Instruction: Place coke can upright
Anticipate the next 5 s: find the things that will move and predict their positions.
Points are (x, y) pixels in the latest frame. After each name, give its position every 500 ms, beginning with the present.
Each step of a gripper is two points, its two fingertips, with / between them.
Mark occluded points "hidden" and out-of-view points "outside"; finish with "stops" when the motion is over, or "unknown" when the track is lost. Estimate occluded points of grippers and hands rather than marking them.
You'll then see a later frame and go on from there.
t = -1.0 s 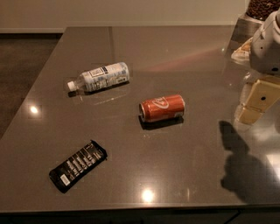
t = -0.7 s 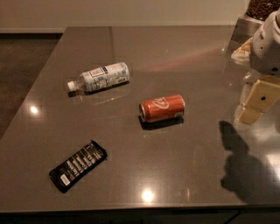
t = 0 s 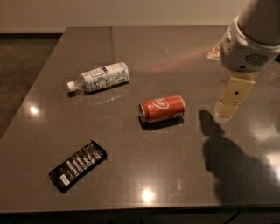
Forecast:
red coke can: (162, 109) (162, 109) (162, 109) (162, 109) (162, 109) (163, 110) (165, 103) (168, 93) (171, 83) (164, 80) (159, 80)
robot gripper: (221, 120)/(210, 57) (204, 121)/(189, 61) (185, 124)/(168, 67) (168, 131)/(151, 77) (160, 136)/(146, 84) (155, 131)/(149, 99) (154, 120)/(151, 96) (155, 107)/(152, 84) (155, 94)/(154, 72) (147, 85)/(147, 66) (142, 81)/(145, 63)

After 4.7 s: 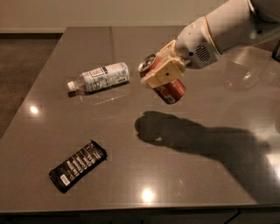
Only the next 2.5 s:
red coke can: (162, 79) (158, 80) (157, 84) (156, 89) (156, 94) (157, 96)
robot gripper: (144, 83)/(146, 64) (141, 80)/(145, 63) (141, 82)/(145, 66) (141, 86)/(147, 71) (143, 90)/(149, 75) (144, 93)/(151, 77)

